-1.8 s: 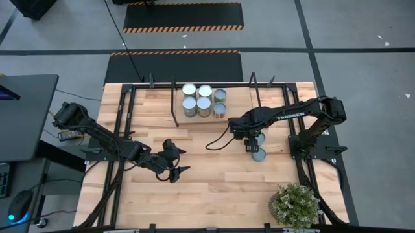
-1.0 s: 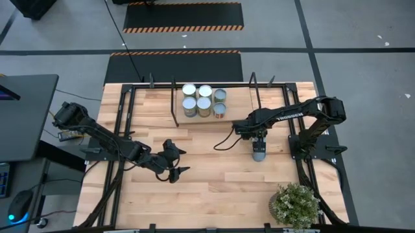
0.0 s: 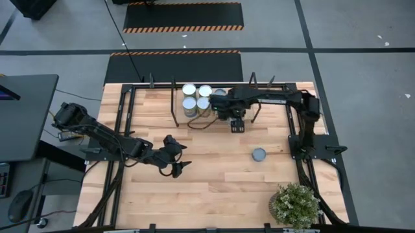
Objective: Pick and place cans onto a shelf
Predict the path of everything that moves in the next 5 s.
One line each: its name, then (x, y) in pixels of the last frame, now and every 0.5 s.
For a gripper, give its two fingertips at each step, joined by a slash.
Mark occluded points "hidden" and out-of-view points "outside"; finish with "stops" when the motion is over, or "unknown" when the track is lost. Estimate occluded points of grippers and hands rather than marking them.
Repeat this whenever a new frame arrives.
short teal can: (259, 155) (259, 155) (259, 155) (259, 155) (259, 155) (259, 156) (261, 158) (265, 164) hidden hidden hidden
robot's left gripper: (187, 148)/(192, 162) (187, 152)/(191, 166) (187, 153)/(191, 167) (187, 153)/(190, 167) (187, 153)/(190, 167) (187, 153)/(190, 167) (187, 153)/(190, 167) (187, 154)/(190, 168) stops
robot's right gripper: (237, 124)/(237, 112) (235, 117)/(236, 106) (234, 116)/(235, 103) (239, 111)/(240, 97) (239, 140)/(237, 125) (254, 158)/(252, 144) (253, 157)/(252, 143) (262, 164)/(264, 149) (275, 156)/(276, 141) (283, 165)/(278, 150) (287, 159)/(282, 146)

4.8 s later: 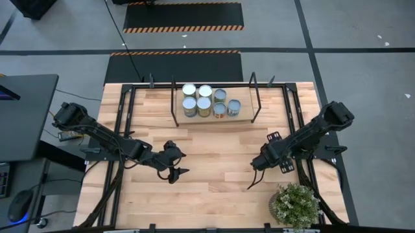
short teal can: hidden (284, 153) (247, 140) (235, 141) hidden hidden hidden hidden hidden hidden hidden
robot's right gripper: (286, 159)/(280, 145) (286, 156)/(283, 149) (251, 141)/(251, 133) (238, 146)/(238, 138) (233, 151)/(232, 136) (229, 148)/(226, 133) (232, 146)/(230, 133) (238, 136)/(238, 124) (243, 127)/(244, 115) (244, 120)/(246, 108) (241, 117)/(243, 105)

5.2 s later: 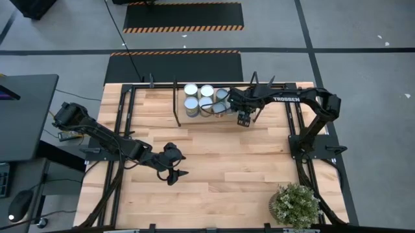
robot's left gripper: (186, 159)/(189, 173) (186, 158)/(189, 172) (186, 158)/(189, 172) (186, 159)/(188, 173) (186, 159)/(188, 173) (186, 160)/(188, 174) (186, 157)/(189, 172) (183, 147)/(187, 162) (180, 141)/(184, 155) (170, 125)/(174, 139) (161, 117)/(167, 130)
robot's right gripper: (242, 117)/(246, 106) (242, 117)/(246, 105) (244, 115)/(248, 100) (239, 101)/(244, 86) (233, 103)/(236, 89) (236, 107)/(239, 93) (233, 102)/(237, 88) (234, 116)/(238, 101) (238, 132)/(240, 116) (243, 134)/(244, 118) (248, 129)/(251, 115)

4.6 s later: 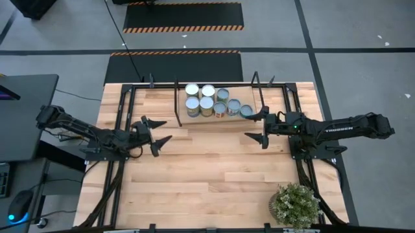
robot's left gripper: (168, 123)/(173, 136) (160, 116)/(165, 129) (156, 113)/(162, 127) (153, 119)/(154, 134) stops
robot's right gripper: (244, 133)/(245, 118) (249, 128)/(251, 114) (250, 129)/(251, 115) (251, 126)/(252, 113) stops

